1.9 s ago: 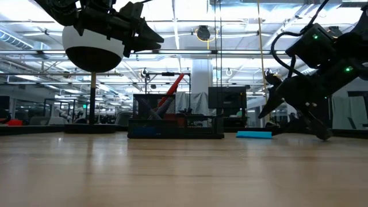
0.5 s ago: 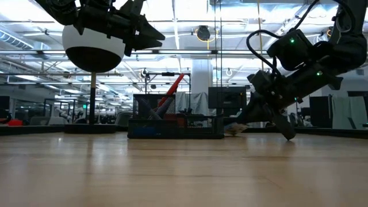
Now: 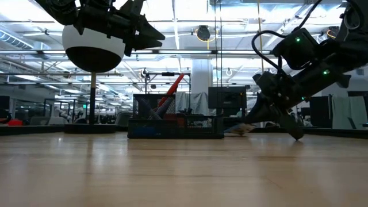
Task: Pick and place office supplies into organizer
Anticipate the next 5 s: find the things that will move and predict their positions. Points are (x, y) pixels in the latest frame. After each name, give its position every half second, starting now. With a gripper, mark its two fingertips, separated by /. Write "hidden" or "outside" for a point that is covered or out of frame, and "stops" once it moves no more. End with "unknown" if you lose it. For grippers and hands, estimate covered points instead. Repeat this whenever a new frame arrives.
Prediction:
blue sticky note pad: (239, 129) (237, 133) (240, 134) (240, 134) (241, 134) (244, 134) (246, 134) (246, 134) (243, 134) (241, 134) (239, 121)
robot's right gripper: (250, 124)/(250, 124) (241, 101)/(241, 101) (247, 110)/(246, 109) (252, 120)/(245, 109) (247, 140)/(244, 133) (243, 122)/(243, 121) (248, 119)/(244, 112) (253, 124)/(247, 116) (249, 133)/(245, 124) (249, 132)/(249, 132) (239, 109)/(239, 109)

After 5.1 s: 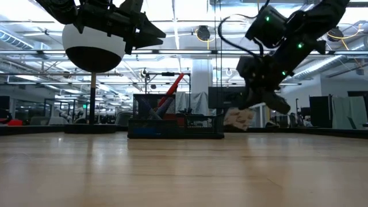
blue sticky note pad: (239, 118) (232, 102) (220, 93) (207, 93) (200, 114) (198, 127) (197, 131) stops
robot's left gripper: (163, 42)/(165, 36) (163, 41)/(165, 36) (163, 41)/(165, 36) (163, 41)/(165, 36) (163, 41)/(165, 36) (163, 41)/(165, 36) (163, 41)/(165, 36) (163, 41)/(165, 36) (161, 44)/(163, 38) (161, 40)/(163, 34) (165, 28)/(165, 21)
robot's right gripper: (241, 105)/(241, 105) (237, 88)/(237, 88) (230, 70)/(230, 70) (209, 81)/(209, 81) (204, 98)/(204, 98) (200, 119)/(200, 119) (200, 120)/(197, 113) (200, 106)/(195, 93) (207, 63)/(207, 56) (205, 64)/(207, 62) (214, 61)/(215, 60)

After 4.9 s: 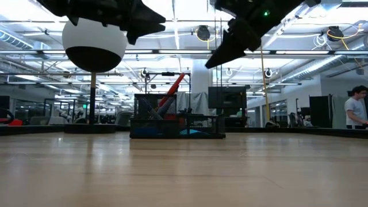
robot's left gripper: (165, 28)/(165, 22) (153, 23)/(154, 18) (127, 11)/(126, 4) outside outside (82, 2)/outside (83, 5)/outside (93, 24)/(90, 19) (96, 41)/(94, 37) (97, 59)/(94, 56) (99, 69)/(96, 67)
robot's right gripper: (209, 64)/(211, 63) (241, 33)/(242, 37) (267, 14)/(267, 22) (282, 8)/(281, 17) outside/(294, 8) outside/(293, 7) (294, 4)/(290, 16) (297, 38)/(287, 44) (309, 46)/(294, 49) stops

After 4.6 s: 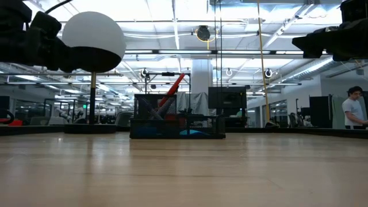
robot's left gripper: (97, 61)/(95, 59) (99, 69)/(96, 67) (99, 66)/(97, 64) stops

